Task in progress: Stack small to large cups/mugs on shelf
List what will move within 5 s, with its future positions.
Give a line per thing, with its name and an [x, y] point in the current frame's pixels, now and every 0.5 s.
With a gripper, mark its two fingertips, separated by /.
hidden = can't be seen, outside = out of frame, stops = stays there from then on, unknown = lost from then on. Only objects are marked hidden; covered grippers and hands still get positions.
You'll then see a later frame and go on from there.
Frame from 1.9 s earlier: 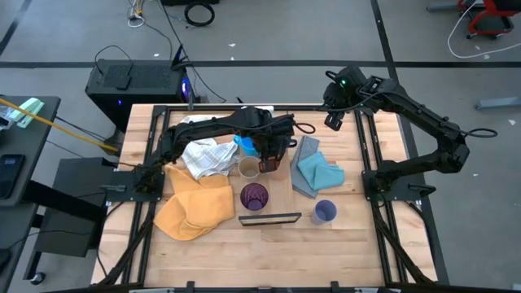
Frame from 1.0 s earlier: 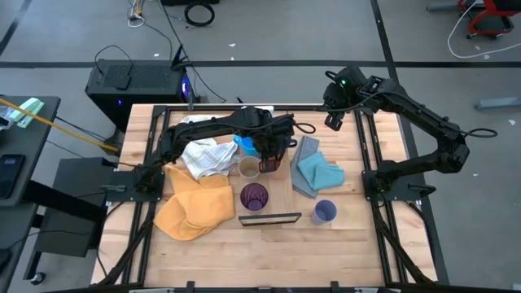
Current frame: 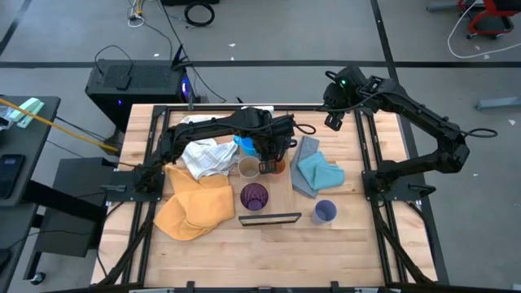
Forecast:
robot's left gripper: [272, 155]/[272, 158] [272, 154]/[272, 158] [273, 152]/[274, 160] [276, 153]/[277, 161] [276, 150]/[277, 161] [322, 105]/[323, 120] [199, 47]/[202, 59] [152, 91]/[152, 96] [179, 118]/[179, 122] [205, 137]/[205, 140] [210, 148]/[211, 151]
robot's right gripper: [325, 110]/[328, 104] [325, 110]/[328, 104] [325, 110]/[328, 104] [325, 110]/[328, 104] [325, 110]/[328, 104] [323, 110]/[326, 104] [332, 105]/[335, 99] [328, 99]/[332, 94] [324, 95]/[328, 91] [320, 109]/[323, 105] [315, 145]/[317, 140]

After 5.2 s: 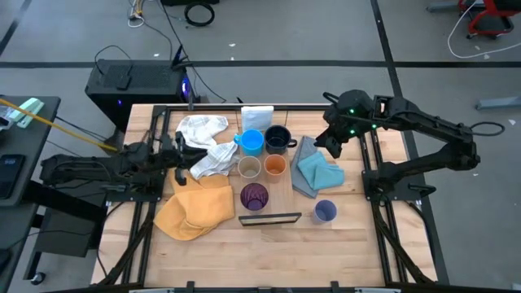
robot's left gripper: [209, 151]/[209, 153] [193, 148]/[193, 150] [201, 165]/[200, 167] stops
robot's right gripper: [314, 145]/[316, 141] [312, 141]/[315, 137] [312, 140]/[315, 136] [310, 150]/[312, 147] [312, 161]/[314, 157] [332, 193]/[332, 186] [332, 204]/[331, 195] [331, 204]/[330, 195] [328, 205]/[327, 195] [328, 205]/[327, 195] [320, 195]/[319, 186]

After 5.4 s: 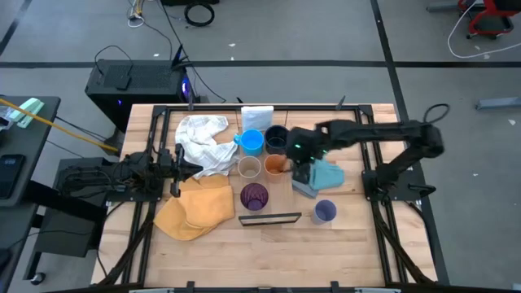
orange plastic cup: [275, 168] [275, 168] [275, 168] [276, 169] [277, 172] [296, 156] [315, 140] [323, 138] [327, 136] stops
robot's right gripper: [292, 169]/[294, 161] [287, 152]/[290, 145] [280, 161]/[285, 154] [278, 163]/[281, 157] [282, 162]/[282, 162] [306, 145]/[306, 145] [321, 129]/[321, 129] [330, 129]/[330, 129] [335, 130]/[335, 130] stops

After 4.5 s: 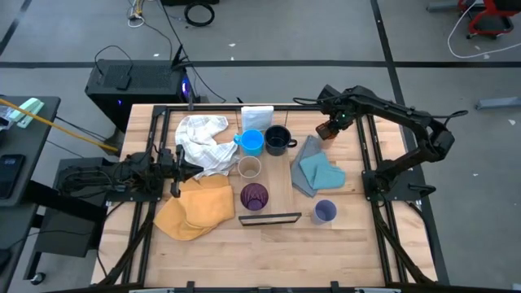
lavender plastic cup: [324, 212] [324, 212] [324, 212] [324, 212] [324, 212] [324, 212] [324, 212] [324, 212] [321, 204] [303, 171] [284, 161]
robot's right gripper: [332, 131]/[337, 128] [333, 131]/[339, 127] [336, 128]/[341, 125] [338, 117]/[344, 114] [320, 162]/[321, 155] [324, 201]/[323, 193] [326, 205]/[325, 196] [324, 203]/[324, 200] [323, 194]/[323, 194] [312, 158]/[312, 158] [294, 153]/[294, 153]

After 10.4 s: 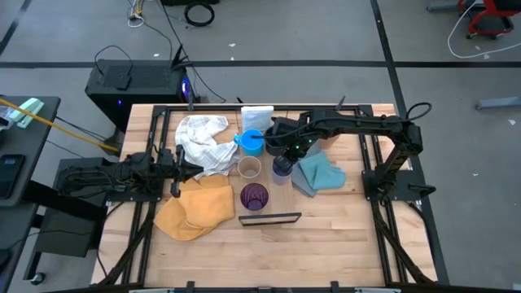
orange plastic cup: [331, 134] [331, 134] [331, 134] [331, 134] [329, 134] [330, 136] [341, 138] stops
robot's right gripper: [286, 162]/[289, 159] [306, 144]/[309, 140] [321, 132]/[324, 129] [323, 122]/[327, 119] [321, 129]/[325, 126] [320, 132]/[323, 129] [322, 132]/[325, 129] [331, 132]/[335, 128] [336, 132]/[342, 128] [335, 140]/[342, 137] [339, 134]/[339, 134]

